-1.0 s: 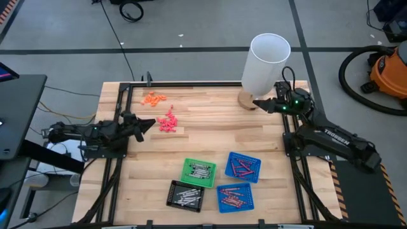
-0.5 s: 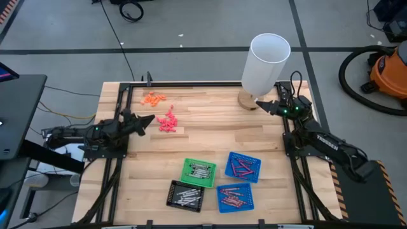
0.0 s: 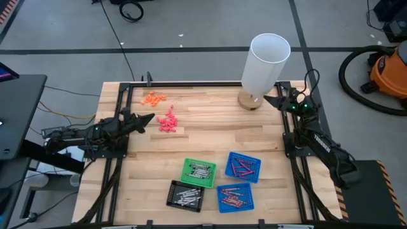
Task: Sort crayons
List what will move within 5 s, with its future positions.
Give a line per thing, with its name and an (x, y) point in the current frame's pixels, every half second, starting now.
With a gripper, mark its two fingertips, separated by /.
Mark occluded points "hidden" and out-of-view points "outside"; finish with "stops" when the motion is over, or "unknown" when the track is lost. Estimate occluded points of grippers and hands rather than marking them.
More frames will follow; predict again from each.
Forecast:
robot's right gripper: (264, 96)/(263, 96) (264, 92)/(263, 92) (256, 101)/(256, 101) (252, 110)/(252, 110) (249, 119)/(250, 116) stops

